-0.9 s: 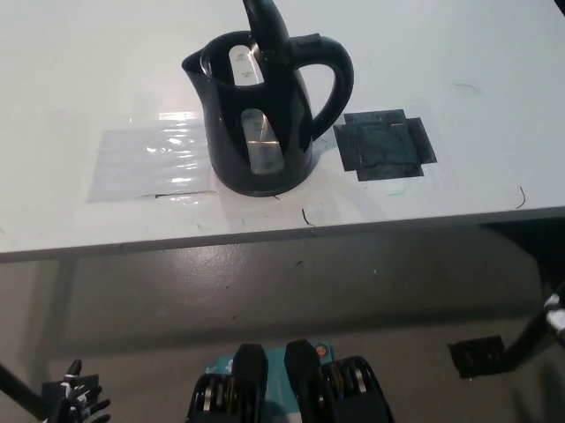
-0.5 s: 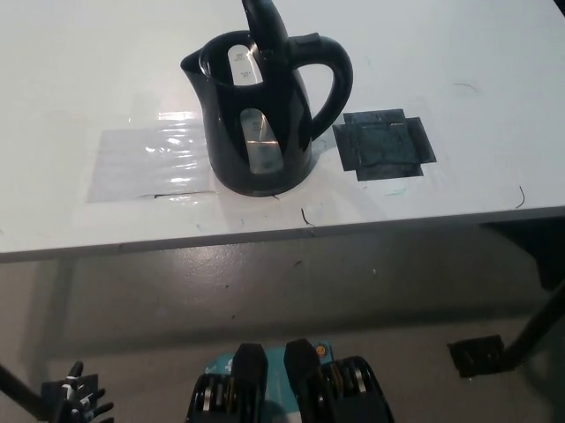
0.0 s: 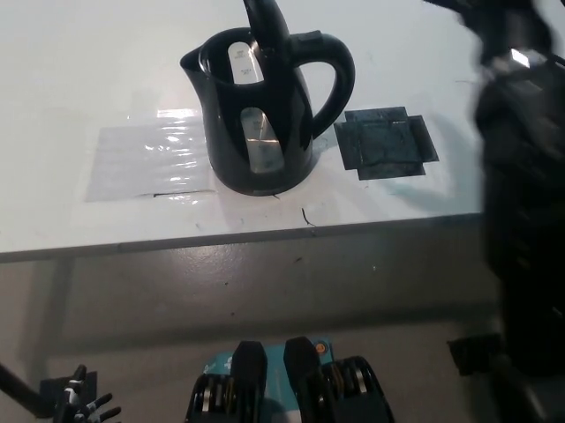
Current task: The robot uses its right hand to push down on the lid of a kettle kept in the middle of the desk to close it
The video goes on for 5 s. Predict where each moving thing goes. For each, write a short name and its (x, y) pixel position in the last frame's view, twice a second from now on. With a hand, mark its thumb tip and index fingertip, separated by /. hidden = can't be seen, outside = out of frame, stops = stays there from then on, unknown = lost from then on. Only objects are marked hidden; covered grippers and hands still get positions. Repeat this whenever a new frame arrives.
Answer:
black kettle lid: (267, 21) (265, 20) (258, 22) (244, 28) (244, 42) (250, 50) (249, 53) (243, 53) stops
left robot hand: (83, 367)/(111, 396) (89, 371)/(119, 401) (109, 378)/(136, 410) (131, 382)/(156, 414) (141, 371)/(167, 406) (133, 381)/(160, 415) (127, 387)/(152, 421) (125, 388)/(148, 421) (124, 387)/(148, 421) (103, 375)/(131, 409) (88, 358)/(118, 391)
right robot hand: (420, 0)/(468, 0) (219, 26)/(254, 0) (203, 12)/(241, 0) (168, 0)/(212, 0) (132, 15)/(182, 11) (173, 129)/(223, 97) (194, 164)/(235, 113) (209, 124)/(227, 53) (260, 178)/(264, 77) (366, 281)/(376, 185) (438, 307)/(456, 242)

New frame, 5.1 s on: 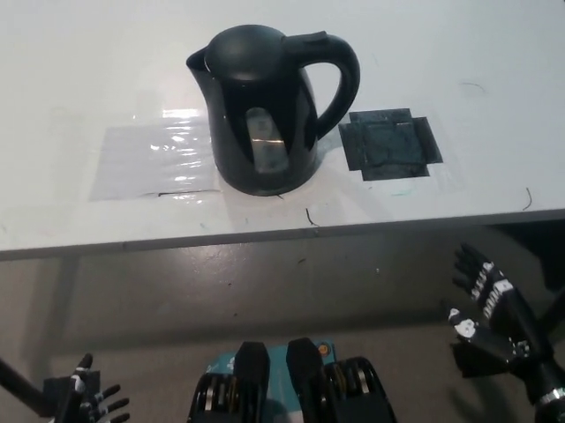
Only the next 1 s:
left robot hand: (89, 355)/(119, 387) (89, 344)/(119, 375) (94, 341)/(124, 373)
right robot hand: (442, 303)/(463, 246) (495, 345)/(516, 308) (531, 354)/(554, 322)

